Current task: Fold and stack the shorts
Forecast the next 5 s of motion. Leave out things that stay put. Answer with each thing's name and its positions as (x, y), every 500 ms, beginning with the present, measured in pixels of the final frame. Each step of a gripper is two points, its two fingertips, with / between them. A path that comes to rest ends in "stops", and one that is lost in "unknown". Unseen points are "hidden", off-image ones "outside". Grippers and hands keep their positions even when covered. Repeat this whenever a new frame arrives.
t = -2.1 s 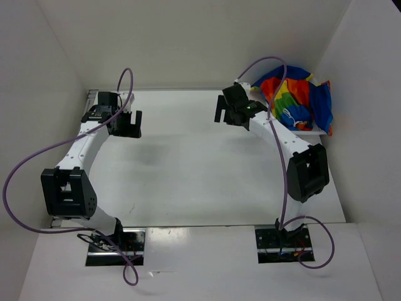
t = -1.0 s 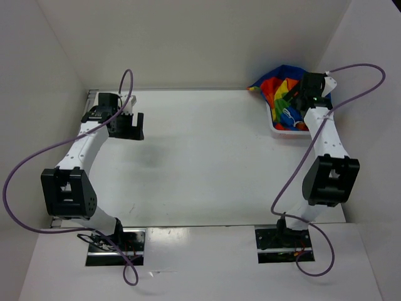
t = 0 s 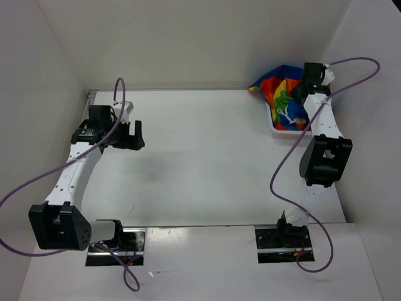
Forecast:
rainbow striped shorts: (296, 98) (295, 98) (295, 98) (281, 100) (251, 127) (215, 173) (204, 186) (204, 186) (205, 184) (201, 172) (192, 163)
robot's left gripper: (125, 141)/(144, 144) (126, 139)/(145, 144) (127, 144)/(145, 148) (126, 141)/(145, 146) (124, 132)/(144, 138) (123, 129)/(142, 135) (135, 169)/(152, 177) (135, 195)/(152, 203) (141, 189)/(157, 197) (146, 159)/(146, 159) (140, 135)/(140, 135)
robot's right gripper: (295, 97)/(296, 98) (299, 96)/(313, 111) (290, 112)/(291, 113) (293, 67)/(293, 67) (258, 77)/(258, 77) (225, 113)/(238, 119) (235, 167)/(243, 172) (232, 175)/(242, 184) (231, 176)/(242, 185) (227, 180)/(239, 189) (218, 186)/(231, 193)

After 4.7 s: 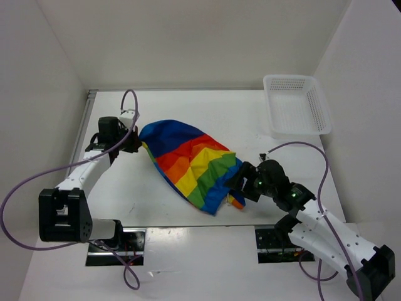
rainbow striped shorts: (194, 165) (191, 162) (188, 159) (185, 156) (187, 146) (183, 117) (182, 108) (183, 121) (181, 156) (184, 161) (187, 158)
robot's left gripper: (142, 143)/(142, 143) (140, 136)/(140, 136) (140, 134)/(140, 134) (141, 133)/(141, 133) (134, 123)/(134, 123) (102, 74)/(102, 74) (96, 68)/(96, 68) (43, 74)/(43, 74) (100, 80)/(100, 80) (125, 108)/(125, 108) (126, 108)/(126, 108)
robot's right gripper: (224, 184)/(237, 192) (205, 199)/(221, 202) (195, 200)/(210, 205) (191, 202)/(202, 207) (207, 159)/(207, 159) (232, 102)/(232, 102) (258, 80)/(258, 80) (293, 94)/(293, 94) (246, 110)/(246, 110) (226, 107)/(226, 107) (227, 109)/(227, 109)

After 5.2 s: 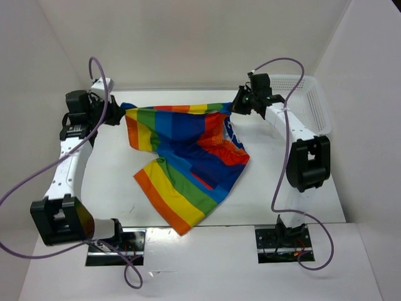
rainbow striped shorts: (187, 159) (192, 170) (200, 173) (201, 176) (201, 175) (201, 174) (200, 173) (207, 170) (199, 145) (186, 118) (198, 124)
robot's left gripper: (125, 111)/(125, 111) (131, 142)/(131, 142) (146, 165)/(158, 179) (148, 174)/(154, 179) (143, 197)/(155, 205) (150, 198)/(152, 199) (153, 166)/(153, 166) (151, 151)/(151, 151) (130, 98)/(130, 98) (115, 75)/(115, 75) (146, 105)/(146, 105)
robot's right gripper: (229, 109)/(229, 109) (238, 125)/(238, 125) (255, 138)/(269, 149) (260, 159)/(261, 160) (255, 159)/(261, 168) (253, 160)/(259, 169) (251, 166)/(252, 166) (259, 132)/(259, 132) (250, 87)/(250, 87) (225, 63)/(225, 63) (230, 70)/(230, 70)

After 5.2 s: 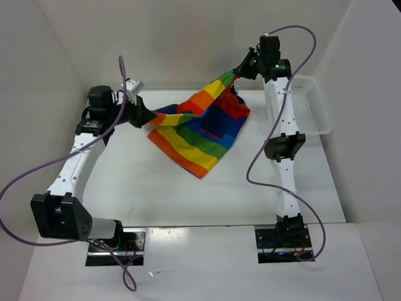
rainbow striped shorts: (202, 126) (223, 117) (208, 126) (196, 128) (197, 138) (208, 163) (249, 183) (223, 170) (211, 168) (211, 167) (204, 165)
robot's left gripper: (156, 115)/(156, 115) (160, 122)/(160, 122) (155, 114)/(155, 114) (127, 87)/(127, 87) (93, 67)/(93, 67) (43, 60)/(43, 60) (132, 107)/(132, 107) (135, 116)/(136, 116) (147, 156)/(151, 158) (164, 188)/(172, 195) (166, 175)/(166, 175)
robot's right gripper: (234, 72)/(234, 72) (255, 54)/(255, 54) (233, 71)/(233, 71) (231, 60)/(231, 60) (274, 85)/(274, 85) (298, 114)/(298, 114) (229, 132)/(229, 132) (186, 102)/(187, 102) (203, 106)/(210, 106) (219, 132)/(224, 133) (212, 136)/(226, 138)

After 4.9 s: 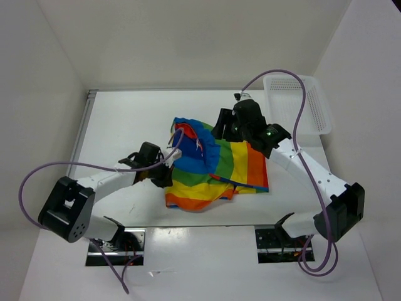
rainbow striped shorts: (211, 166) (181, 164) (179, 165) (179, 164) (182, 163) (190, 161) (194, 161) (194, 161) (194, 160) (192, 157) (177, 108)
robot's left gripper: (172, 184)/(172, 184) (143, 142)/(150, 144) (120, 149)/(137, 151) (117, 155)/(134, 156) (121, 158)/(137, 159) (125, 164)/(140, 164) (120, 163)/(135, 163) (124, 168)/(137, 166) (131, 167)/(131, 167) (127, 156)/(127, 156) (96, 109)/(96, 109)
robot's right gripper: (212, 132)/(225, 134) (212, 143)/(219, 144) (163, 171)/(179, 164) (177, 167)/(177, 167) (208, 121)/(208, 121) (247, 153)/(251, 154) (241, 120)/(244, 121) (202, 108)/(217, 110) (205, 110)/(217, 109) (213, 102)/(213, 102) (222, 57)/(222, 57)

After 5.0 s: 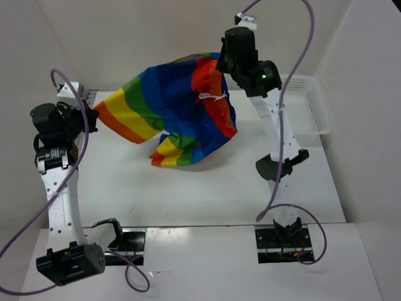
rainbow striped shorts: (177, 108) (186, 97) (183, 130) (176, 158) (181, 162) (183, 165) (187, 175) (194, 180) (190, 162) (191, 142) (189, 124)
robot's left gripper: (98, 111)/(98, 111) (63, 74)/(63, 74) (20, 66)/(20, 66) (74, 72)/(74, 72) (109, 100)/(109, 100) (119, 110)/(119, 110) (133, 149)/(133, 149) (141, 159)/(141, 159) (130, 106)/(130, 106) (127, 85)/(127, 85) (127, 82)/(127, 82)
robot's right gripper: (222, 60)/(222, 60) (260, 51)/(260, 51) (319, 80)/(319, 80) (257, 99)/(257, 99) (238, 111)/(238, 111) (234, 108)/(234, 108) (242, 128)/(242, 128) (255, 136)/(255, 136) (246, 108)/(246, 108) (237, 87)/(237, 87) (234, 73)/(234, 73)

